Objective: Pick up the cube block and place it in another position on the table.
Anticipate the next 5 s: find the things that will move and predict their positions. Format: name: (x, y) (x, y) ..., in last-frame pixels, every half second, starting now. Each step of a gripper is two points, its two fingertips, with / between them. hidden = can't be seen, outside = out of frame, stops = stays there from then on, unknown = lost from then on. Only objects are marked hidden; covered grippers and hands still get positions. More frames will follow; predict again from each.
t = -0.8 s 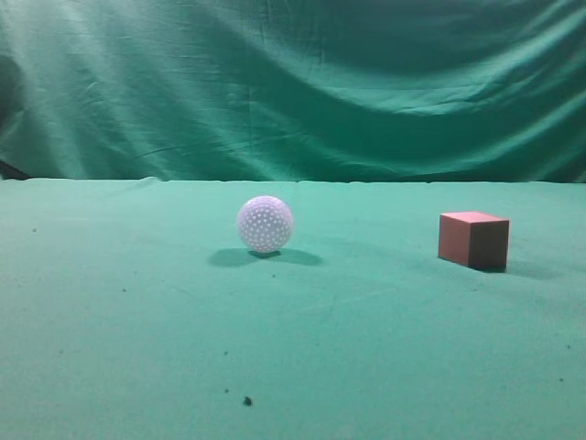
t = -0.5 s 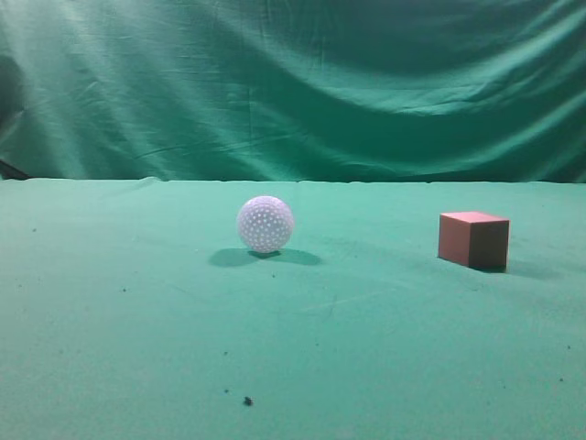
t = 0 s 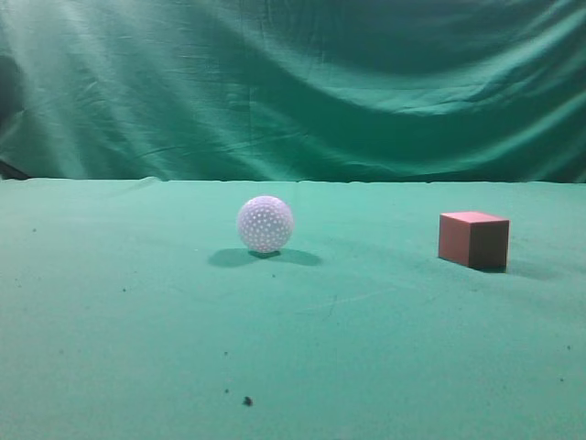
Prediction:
pink cube block: (473, 240) (473, 240) (473, 240) (473, 240) (473, 240) (473, 240) (457, 194) (435, 129) (429, 158) (421, 195) (419, 202)
black robot gripper: outside outside outside outside (544, 95)/(584, 78) (473, 181)/(558, 159) (433, 185)/(513, 169) (420, 141)/(467, 136) (414, 169)/(454, 166) (409, 186)/(462, 183) (418, 19)/(480, 43)

